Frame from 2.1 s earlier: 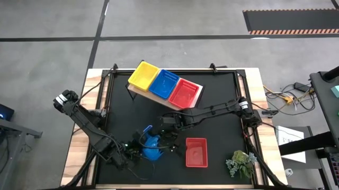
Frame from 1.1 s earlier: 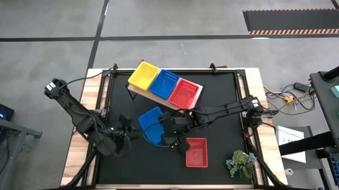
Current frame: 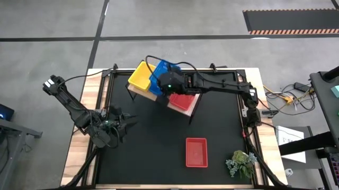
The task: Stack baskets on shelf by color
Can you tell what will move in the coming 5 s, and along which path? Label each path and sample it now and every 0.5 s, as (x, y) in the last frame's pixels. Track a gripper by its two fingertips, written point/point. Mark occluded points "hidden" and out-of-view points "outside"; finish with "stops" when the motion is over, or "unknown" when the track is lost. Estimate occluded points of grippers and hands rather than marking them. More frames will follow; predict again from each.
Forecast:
solid blue plastic basket: (165, 78) (165, 80) (165, 81) (164, 83) stops
right gripper: (168, 85)/(169, 83) (168, 89)/(169, 87) (168, 89)/(168, 87) (167, 91)/(168, 89) (166, 92)/(168, 88) (165, 93)/(168, 88) (165, 94)/(168, 88) (169, 116)/(170, 109) (179, 141)/(182, 134) (192, 151)/(197, 148) (198, 153)/(204, 152)

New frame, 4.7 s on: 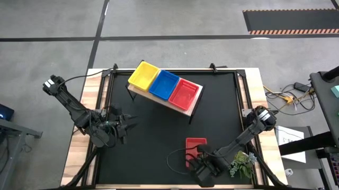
solid red plastic basket: (197, 153) (197, 153) (191, 135) (185, 118) (180, 101) (183, 90) (184, 90) (183, 93) stops
right gripper: (197, 153)/(203, 151) (199, 154)/(205, 152) (195, 140)/(200, 139) (191, 127)/(194, 126) (187, 114)/(189, 113) (186, 100)/(188, 99) (185, 98)/(187, 96) (183, 100)/(186, 98) (182, 101)/(187, 97) (176, 103)/(179, 98) (175, 102)/(177, 97)

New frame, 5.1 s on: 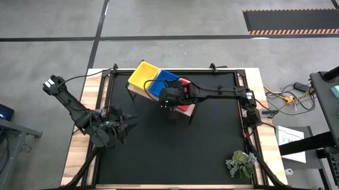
left gripper: (138, 117)/(138, 124) (138, 117)/(138, 124) (134, 121)/(134, 126) (131, 132)/(131, 134) (135, 133)/(134, 134) (132, 130)/(131, 131) (126, 123)/(126, 125) stops
right gripper: (175, 102)/(177, 97) (176, 101)/(178, 97) (173, 112)/(175, 107) (177, 118)/(178, 115) (189, 117)/(189, 115) (197, 116)/(197, 114) (206, 115)/(206, 113) (214, 112)/(214, 111) (216, 111)/(216, 110) (217, 107)/(217, 105) (218, 102)/(218, 101)

